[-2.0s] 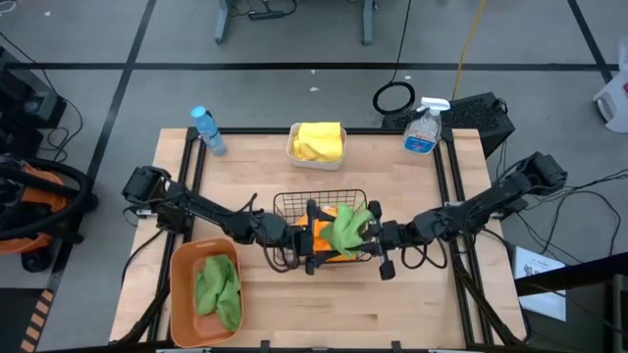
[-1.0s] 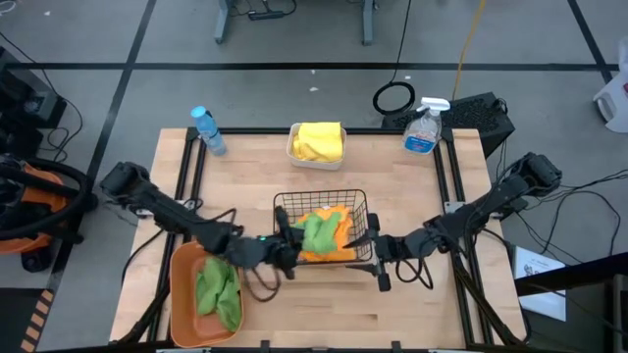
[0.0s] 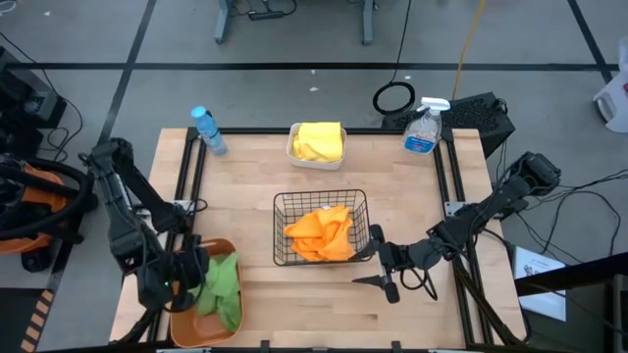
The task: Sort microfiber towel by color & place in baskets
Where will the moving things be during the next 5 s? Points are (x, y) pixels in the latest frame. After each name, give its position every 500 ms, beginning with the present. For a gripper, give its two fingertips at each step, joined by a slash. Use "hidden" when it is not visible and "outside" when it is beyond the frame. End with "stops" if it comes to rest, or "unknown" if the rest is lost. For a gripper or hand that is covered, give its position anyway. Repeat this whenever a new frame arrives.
green microfiber towel: (218, 276) (214, 287) (211, 299) stops
robot's left gripper: (214, 277)/(213, 280) (211, 287)/(210, 293) (202, 296)/(201, 311) (210, 274)/(210, 290) (258, 249)/(257, 254) (280, 216)/(279, 216) (270, 206)/(270, 206) (259, 206)/(259, 207) (253, 211)/(253, 211) stops
robot's right gripper: (353, 281)/(349, 261) (360, 292)/(354, 272) (361, 290)/(357, 271) (361, 290)/(356, 271) (369, 277)/(364, 260) (383, 239)/(383, 239) (394, 236)/(393, 236) (393, 238)/(393, 238) (394, 237)/(394, 237) (394, 236)/(394, 236) (395, 221)/(395, 221)

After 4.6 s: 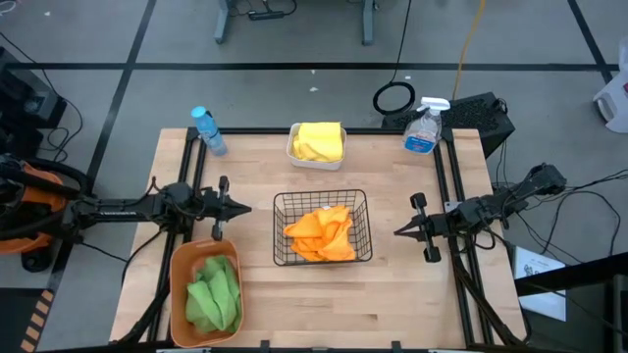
robot's right gripper: (394, 234)/(394, 234) (396, 221)/(396, 221) (403, 231)/(403, 231) (399, 221)/(399, 221) (395, 216)/(395, 216) stops

